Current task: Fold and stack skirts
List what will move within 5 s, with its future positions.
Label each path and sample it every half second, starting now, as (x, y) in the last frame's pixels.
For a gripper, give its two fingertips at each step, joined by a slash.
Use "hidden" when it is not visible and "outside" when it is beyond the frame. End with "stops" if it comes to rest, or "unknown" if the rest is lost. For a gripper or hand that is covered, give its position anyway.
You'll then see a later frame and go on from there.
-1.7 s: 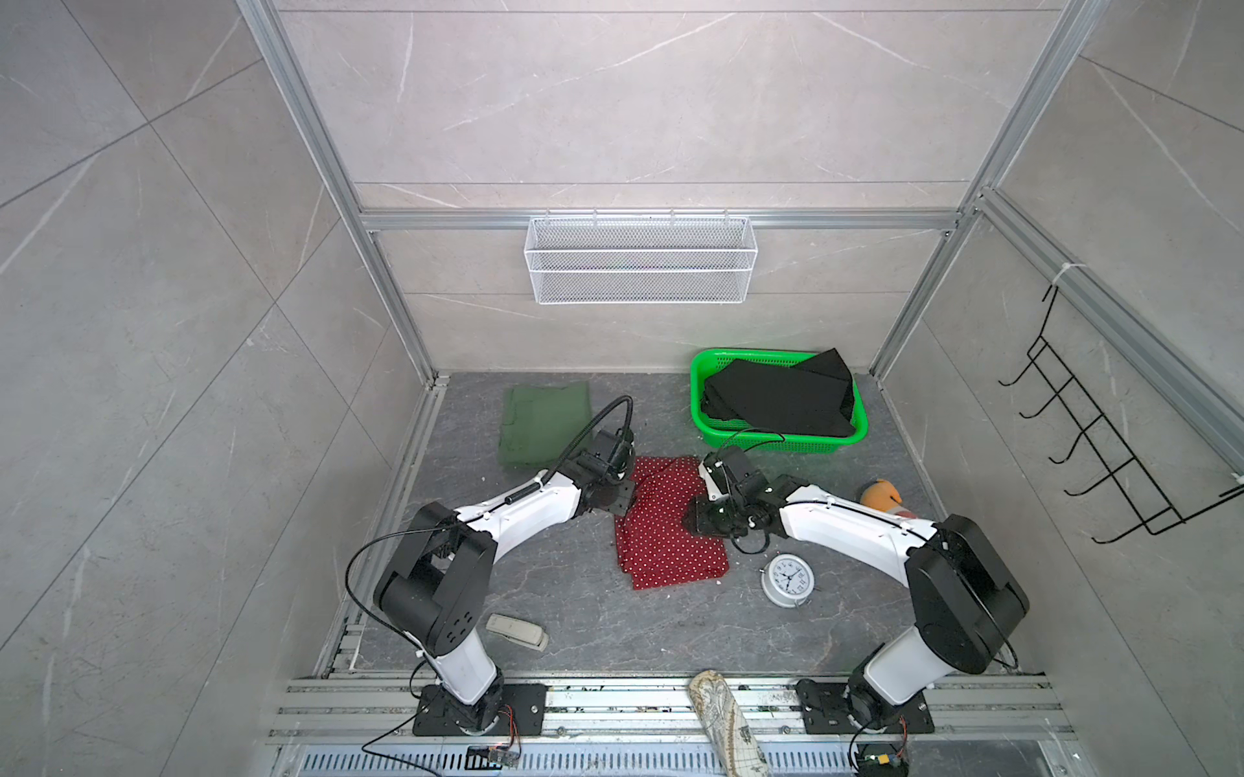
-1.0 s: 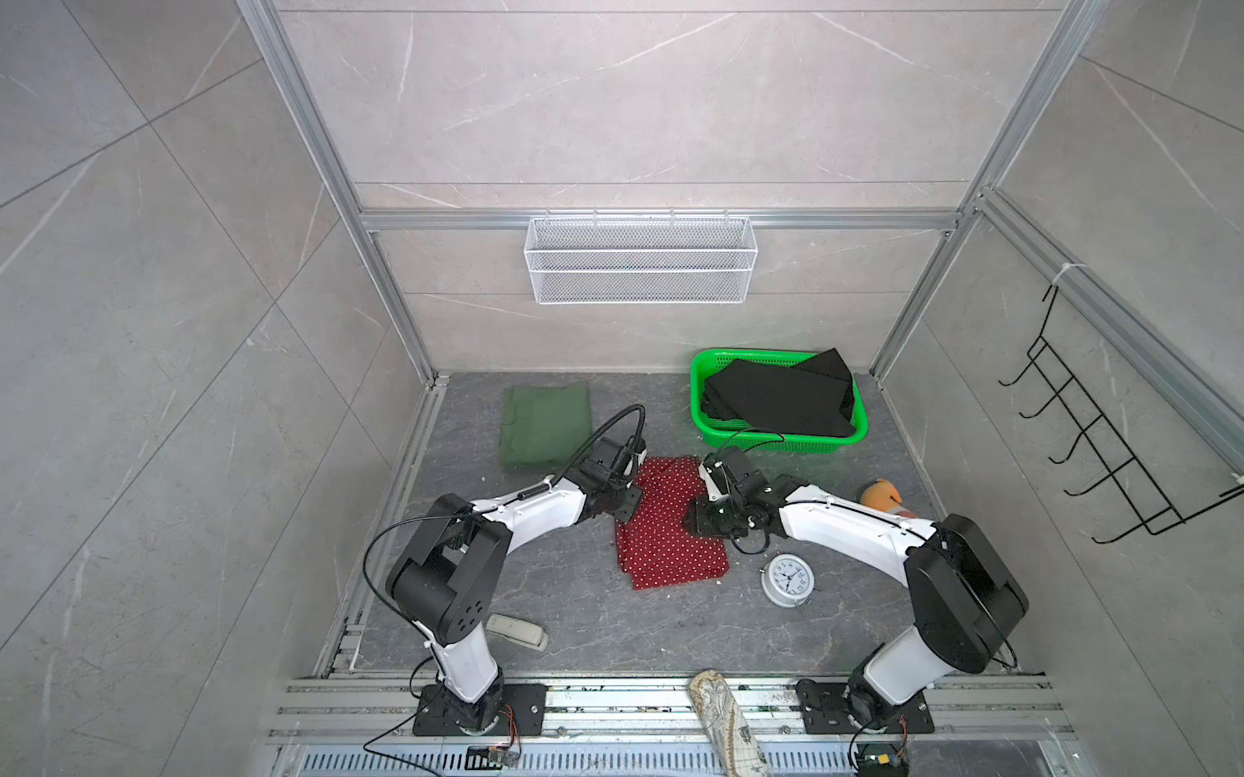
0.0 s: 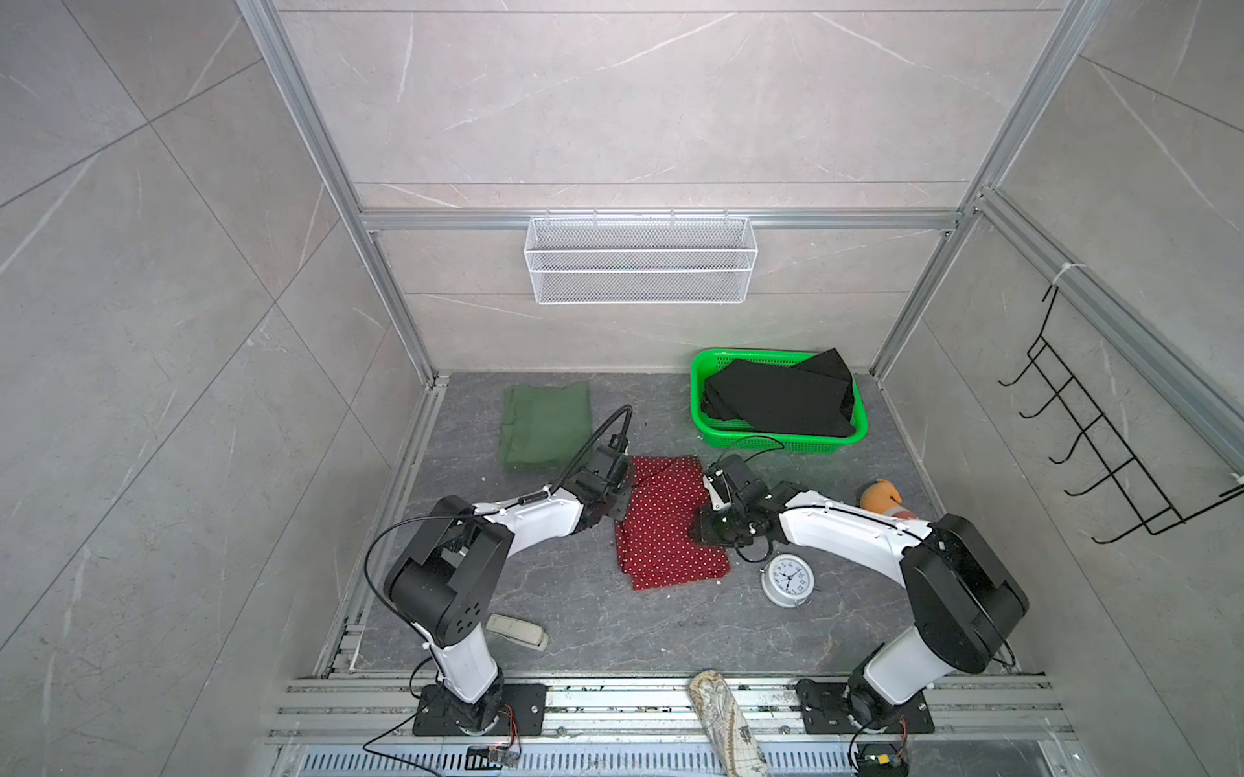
red polka-dot skirt: (669, 523) (669, 523) (669, 523) (669, 523) (669, 523) (669, 523) (670, 520) (671, 517) (662, 506) (647, 488) (628, 466)
left gripper: (616, 521)/(628, 501) (643, 521)/(651, 503) (648, 523)/(655, 505) (640, 526)/(645, 507) (644, 517)/(649, 492) (636, 546)/(638, 519) (647, 532)/(649, 515) (655, 517)/(656, 510) (651, 500)/(651, 496) (640, 477)/(640, 471) (625, 450)/(625, 444)
right gripper: (690, 536)/(694, 519) (686, 528)/(690, 512) (686, 535)/(690, 520) (690, 554)/(694, 538) (688, 541)/(692, 525) (699, 526)/(701, 512) (702, 525)/(704, 512) (699, 525)/(701, 512) (702, 515)/(704, 502) (709, 499)/(711, 487) (714, 492)/(716, 481)

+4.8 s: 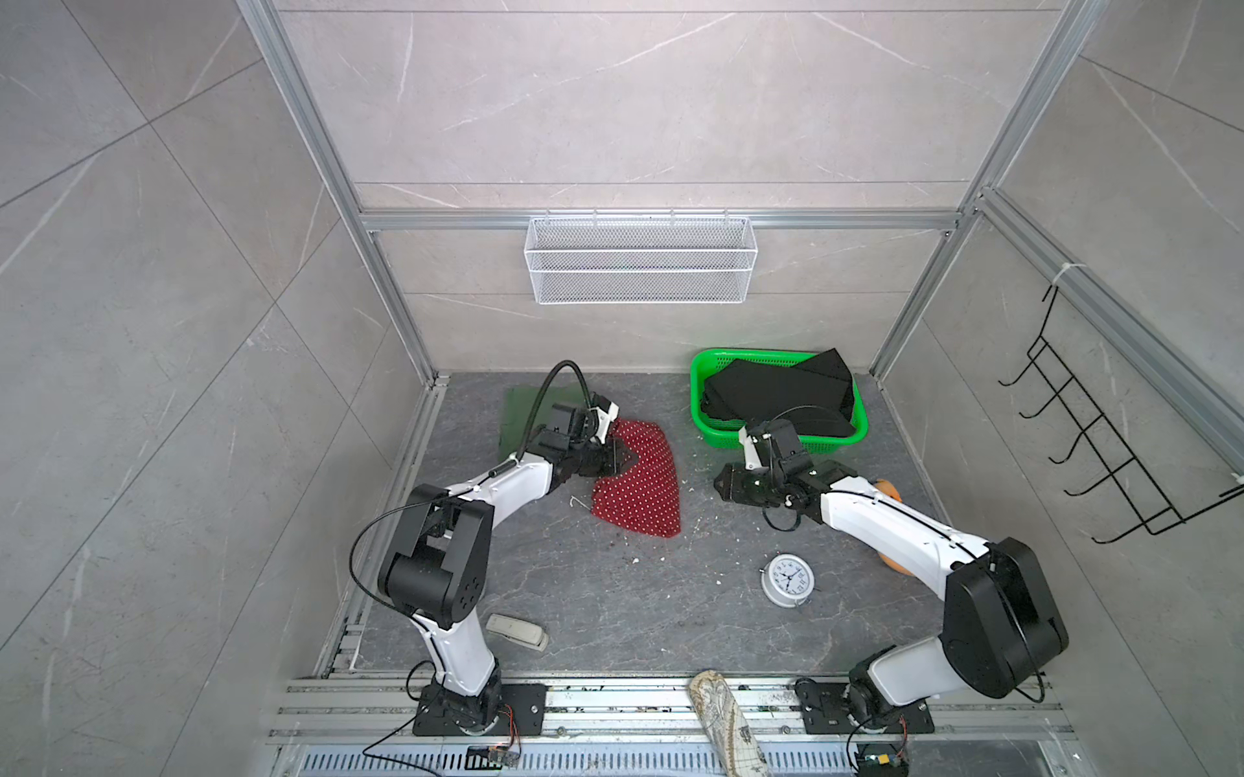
red polka-dot skirt: (638, 478) (612, 448) (587, 418) (556, 408) (552, 412) (546, 408) (546, 414) stops
left gripper: (634, 462)/(634, 456) (611, 431)/(611, 425) (588, 399)/(588, 393) (558, 388)/(558, 383) (554, 392)/(554, 387) (546, 388)/(546, 383) (542, 404)/(542, 398) (541, 407)/(541, 400) (535, 406)/(534, 393) (522, 387)/(517, 368) (528, 376)/(520, 356)
right gripper: (713, 490)/(715, 478) (714, 497)/(716, 485) (715, 504)/(717, 492) stops

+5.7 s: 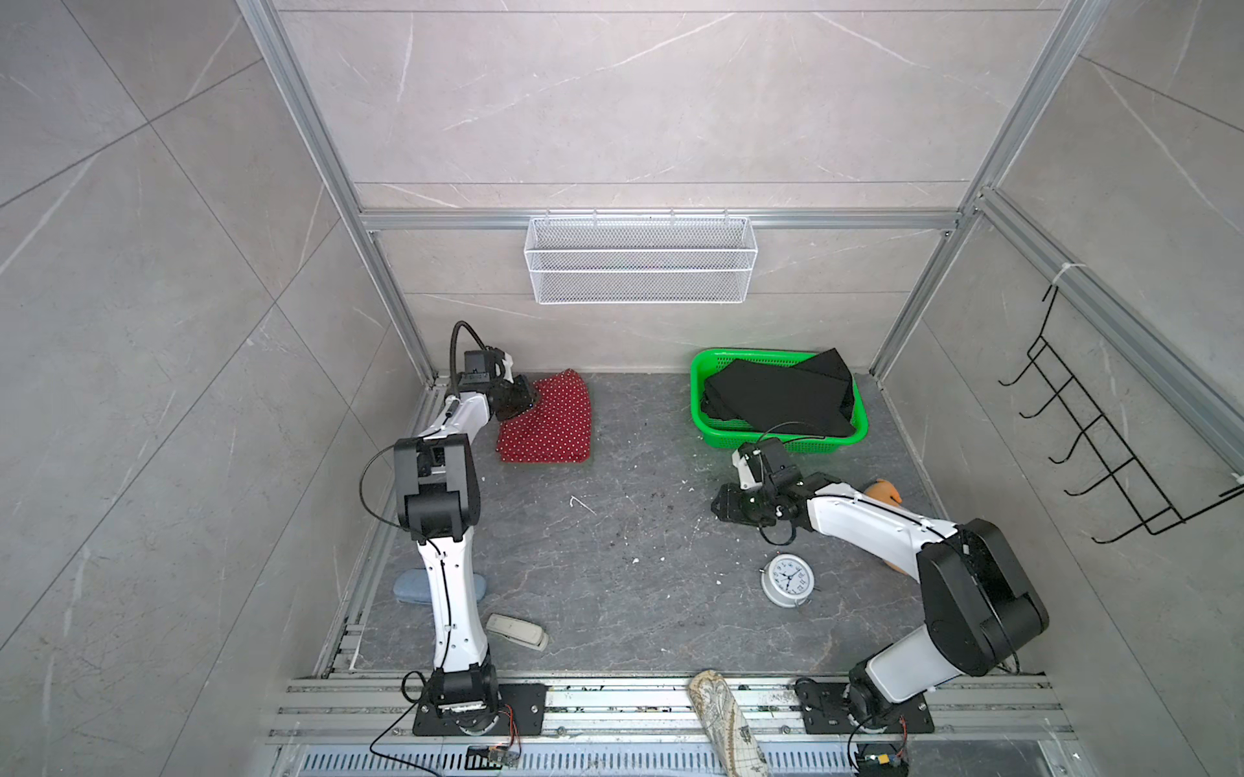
black skirt: (783, 394) (783, 394) (783, 394) (783, 394) (783, 394) (783, 394) (783, 394) (783, 394) (778, 391) (766, 385) (738, 423)
left gripper: (538, 402)/(533, 385) (533, 400)/(531, 390) (515, 398)/(509, 381) (509, 392)/(501, 371) (560, 406)/(556, 385) (621, 472)/(629, 445) (617, 484)/(623, 455) (611, 491)/(617, 460) (607, 498)/(613, 465) (607, 498)/(614, 463) (615, 510)/(625, 481)
right gripper: (711, 511)/(713, 499) (711, 511)/(713, 499) (713, 511)/(715, 499) (713, 507)/(715, 495) (715, 453)/(715, 433) (731, 414)/(732, 390) (724, 417)/(721, 395) (732, 404)/(729, 395) (758, 368)/(758, 361) (779, 348)/(779, 340) (768, 375)/(769, 367)

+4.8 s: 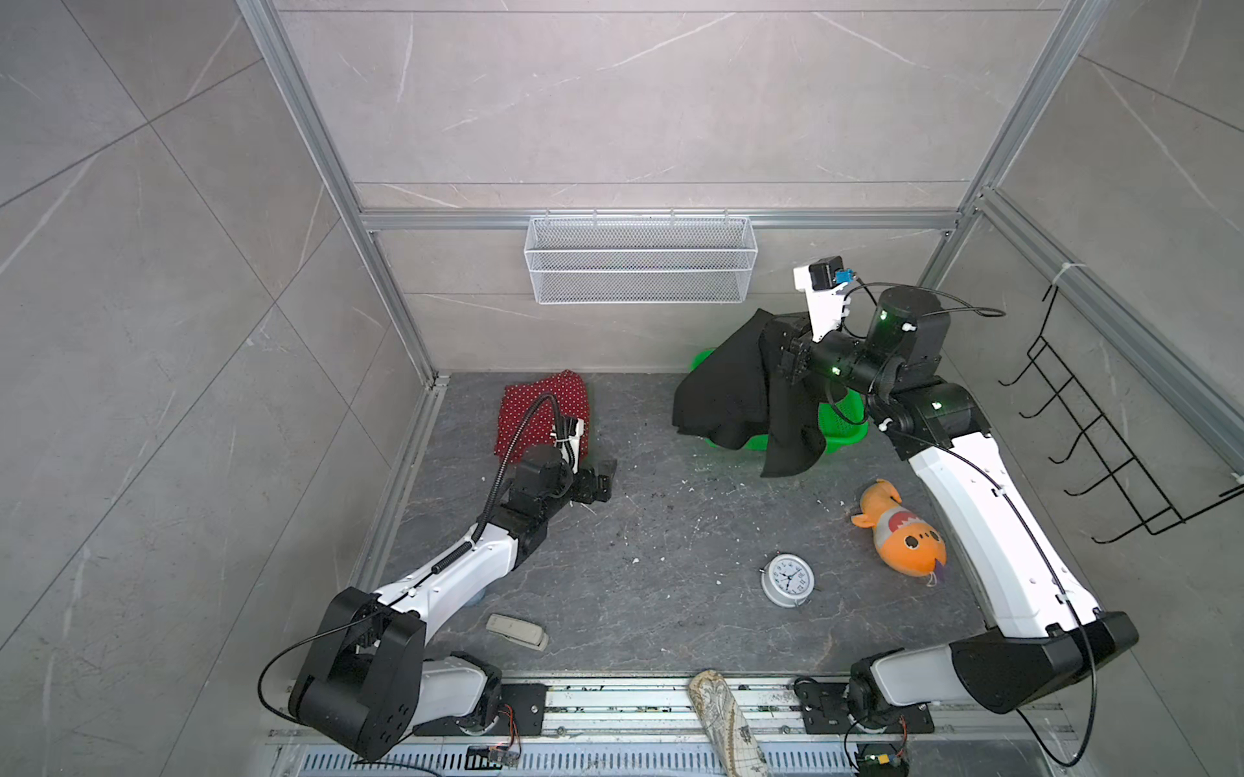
black skirt: (754, 388) (713, 474) (712, 490) (713, 497) (711, 498) stops
left gripper: (608, 497)/(616, 462) (626, 528)/(638, 509) (630, 534)/(645, 506) (632, 535)/(646, 504) (618, 526)/(630, 494) (591, 516)/(599, 481) (578, 514)/(584, 477) (578, 516)/(584, 477) (581, 517)/(587, 476) (589, 518)/(601, 481) (634, 551)/(654, 521)
right gripper: (783, 352)/(785, 344) (744, 410)/(744, 402) (750, 439)/(750, 430) (751, 466)/(751, 446) (713, 505)/(715, 479) (655, 549)/(665, 526) (635, 564)/(647, 552) (633, 555)/(641, 549) (635, 522)/(640, 516) (713, 514)/(718, 507) (739, 499)/(741, 491)

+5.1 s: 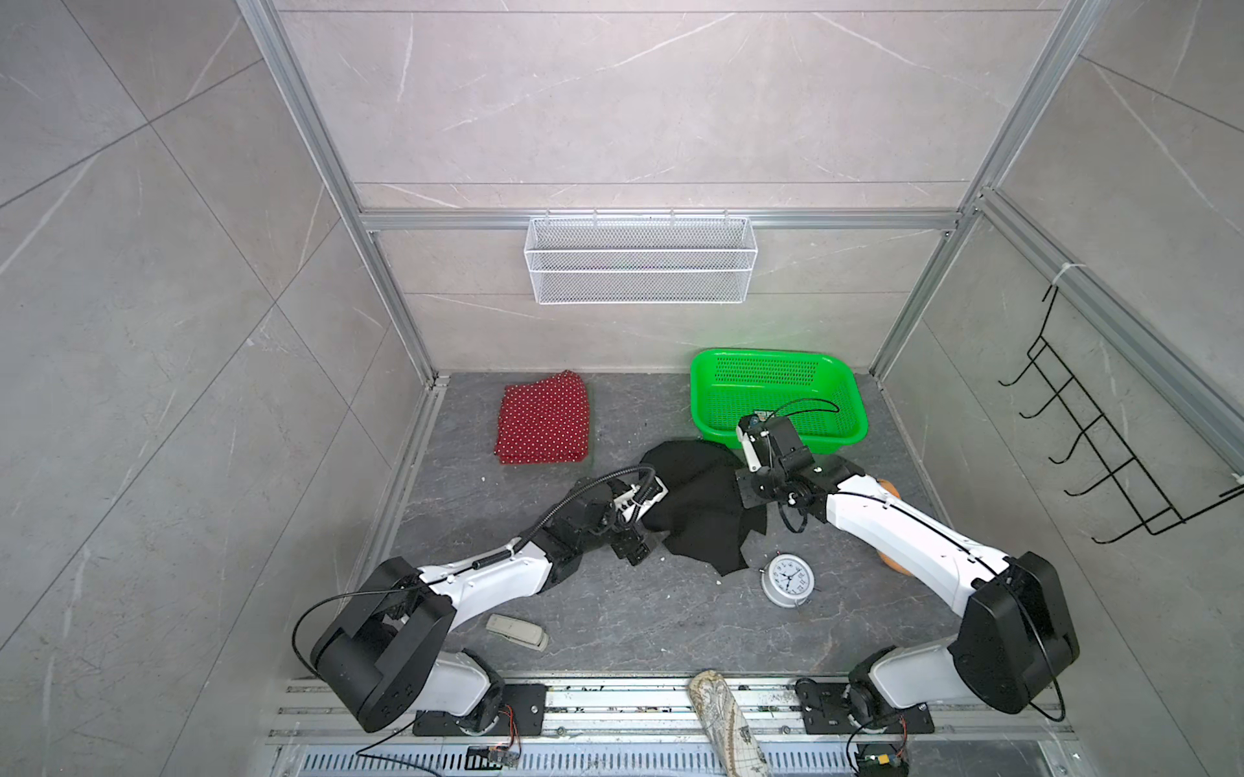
black skirt: (702, 499) (703, 495) (704, 492) (704, 491) (704, 491) (704, 491) (728, 468) (739, 465) stops
left gripper: (645, 559)/(667, 530) (679, 546)/(694, 520) (688, 537)/(699, 519) (688, 534)/(698, 521) (688, 534)/(698, 521) (687, 534)/(699, 516) (664, 522)/(681, 495) (656, 520)/(673, 490) (678, 563)/(702, 535) stops
right gripper: (741, 495)/(743, 488) (747, 495)/(746, 478) (746, 517)/(742, 496) (740, 523)/(733, 503) (737, 524)/(729, 506) (738, 512)/(734, 502) (759, 453)/(757, 445) (772, 409)/(770, 402) (764, 402)/(762, 394) stops

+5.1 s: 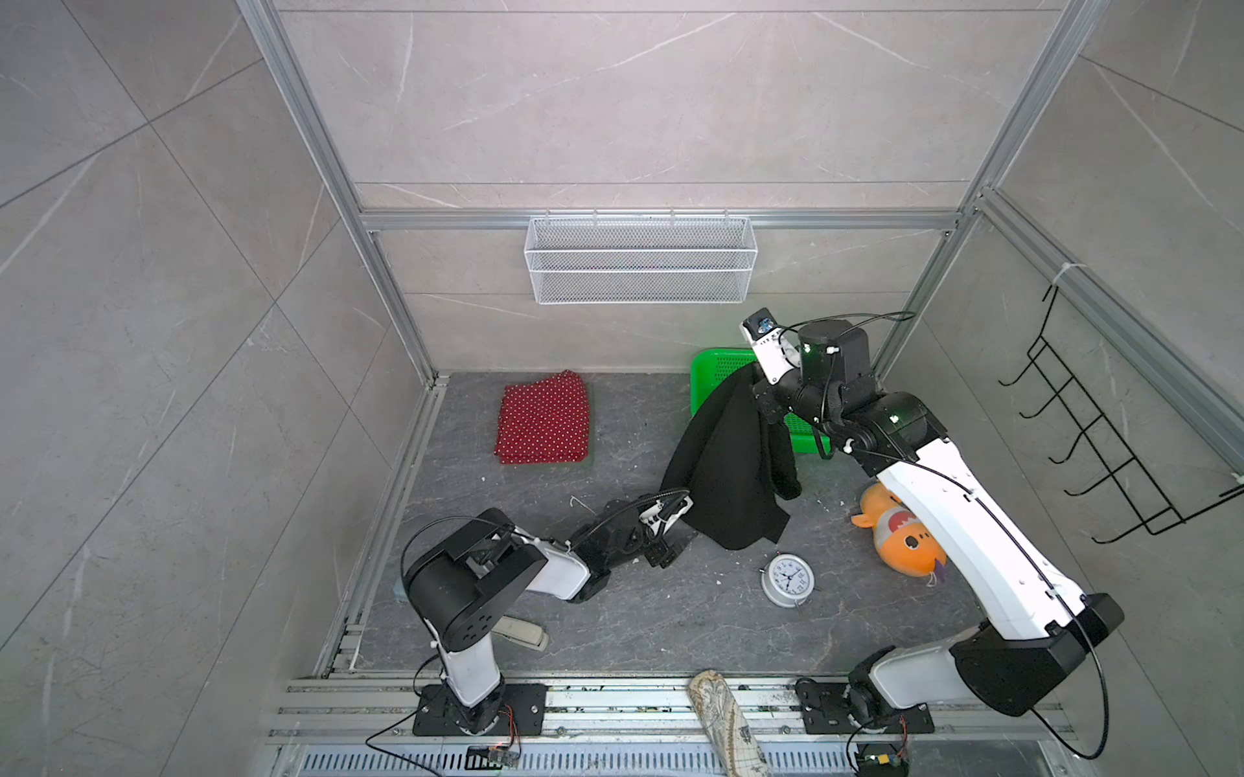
black skirt: (735, 460) (739, 460) (741, 460) (741, 460) (733, 455) (715, 447) (697, 439) (698, 425) (711, 383) (680, 472) (649, 503)
left gripper: (671, 561)/(694, 532) (676, 544)/(700, 515) (682, 530)/(706, 503) (684, 514)/(690, 506) (662, 490)/(667, 483) (629, 444)/(634, 436) (597, 398)/(601, 390) (612, 365)/(616, 357) (610, 332)/(614, 324) (575, 447)/(579, 439) (556, 490)/(560, 482)
right gripper: (762, 404)/(760, 396) (766, 404)/(764, 396) (766, 406)/(764, 398) (770, 407)/(768, 399) (782, 410)/(781, 403) (799, 416)/(798, 409) (815, 422)/(815, 414) (805, 412)/(805, 404) (816, 414)/(818, 406) (781, 501)/(781, 493) (735, 544)/(737, 536)

